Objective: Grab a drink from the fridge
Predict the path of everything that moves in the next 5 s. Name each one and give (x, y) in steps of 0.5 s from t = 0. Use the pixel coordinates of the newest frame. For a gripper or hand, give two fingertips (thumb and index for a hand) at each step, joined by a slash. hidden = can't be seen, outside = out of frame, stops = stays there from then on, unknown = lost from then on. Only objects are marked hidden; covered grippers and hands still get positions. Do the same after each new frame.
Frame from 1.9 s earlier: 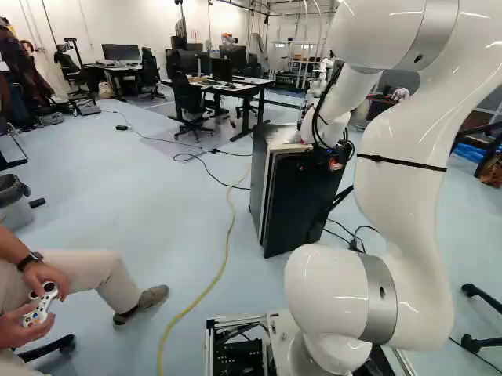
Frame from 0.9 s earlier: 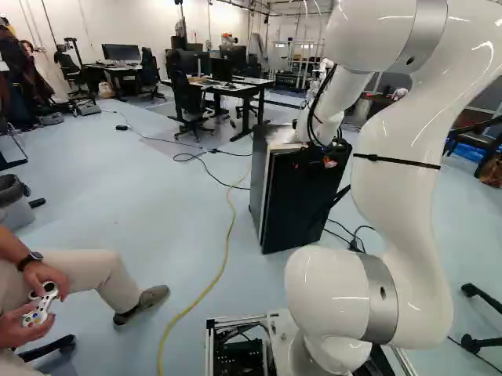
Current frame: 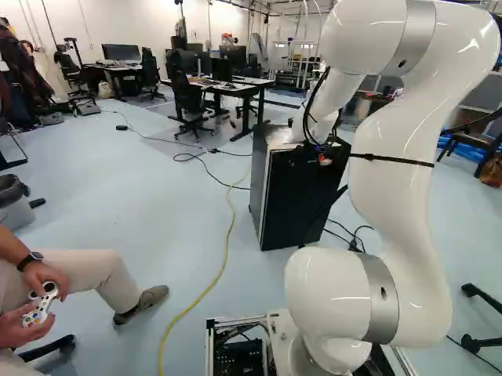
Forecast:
hand on the right: (42, 295)/(62, 300) (36, 296)/(61, 300) (33, 298)/(61, 300) (31, 298)/(61, 301) (33, 298)/(61, 301) (37, 298)/(61, 301) stops
robot's right gripper: (293, 162)/(318, 158) (290, 161)/(316, 157) (292, 163)/(318, 159) (294, 167)/(321, 163) (292, 161)/(320, 157) (289, 149)/(317, 146) (286, 135)/(314, 133) (290, 127)/(317, 128) (295, 126)/(321, 130) (295, 131)/(320, 136) (293, 129)/(318, 133)

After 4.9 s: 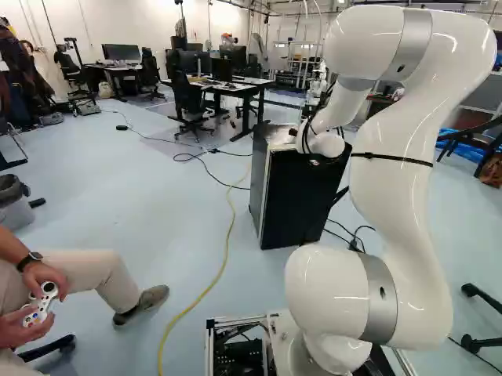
hand on the left: (37, 308)/(53, 313) (35, 310)/(53, 314) (32, 312)/(53, 314) (30, 314)/(53, 314) (31, 313)/(52, 314) (31, 313)/(52, 314) (33, 317)/(53, 315) (35, 320)/(55, 315) (36, 320)/(54, 315) (38, 318)/(54, 315) (38, 316)/(53, 316)
robot's right gripper: (293, 130)/(318, 134) (293, 129)/(318, 133) (296, 129)/(314, 132) (300, 130)/(308, 131) (301, 129)/(308, 130) (302, 122)/(310, 123) (303, 116)/(311, 117) (303, 115)/(311, 117) (300, 117)/(308, 118) (294, 120)/(302, 121) (285, 129)/(294, 130)

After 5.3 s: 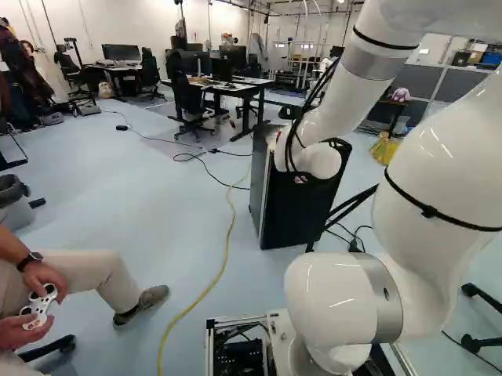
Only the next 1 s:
red drink can: (283, 143) (278, 155) (277, 164)
robot's right gripper: (279, 137)/(289, 137) (273, 150)/(283, 150) (271, 160)/(281, 160)

